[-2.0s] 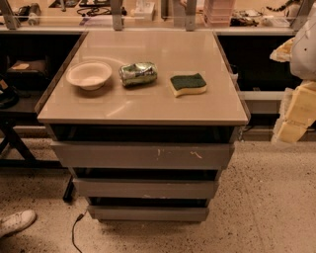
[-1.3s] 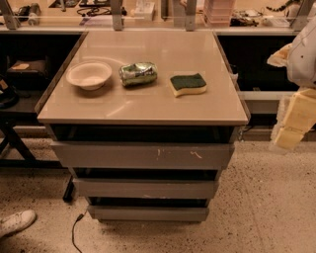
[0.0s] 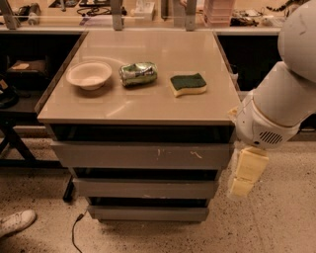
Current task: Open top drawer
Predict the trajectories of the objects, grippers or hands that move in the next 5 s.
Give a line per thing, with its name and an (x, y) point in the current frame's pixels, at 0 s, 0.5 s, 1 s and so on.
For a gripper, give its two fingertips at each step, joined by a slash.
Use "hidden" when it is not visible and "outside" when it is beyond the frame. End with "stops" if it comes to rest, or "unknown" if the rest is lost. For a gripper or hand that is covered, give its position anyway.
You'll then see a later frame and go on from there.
robot gripper: (229, 114)/(236, 198) (219, 127)/(225, 207) (207, 139)/(209, 214) (200, 144)/(198, 214) (196, 143)/(191, 207) (192, 142)/(184, 200) (189, 136)/(178, 194) (187, 135)/(175, 191) (184, 137)/(172, 191) (181, 139)/(170, 193) (181, 141)/(170, 194)

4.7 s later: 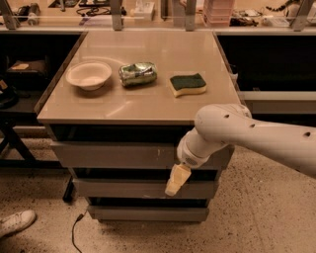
gray drawer: (142, 147) (142, 148) (142, 149) (142, 152) (141, 160) (141, 162) (141, 163) (141, 164) (140, 167) (139, 172) (139, 176)
robot gripper: (180, 140)/(170, 193) (181, 141)/(171, 195) (182, 143)/(172, 197) (183, 148)/(176, 203) (188, 160)/(187, 216) (193, 165)/(193, 225) (193, 168)/(195, 228) (194, 169)/(197, 231) (201, 176)/(205, 240) (206, 186)/(212, 249) (211, 193)/(217, 251)

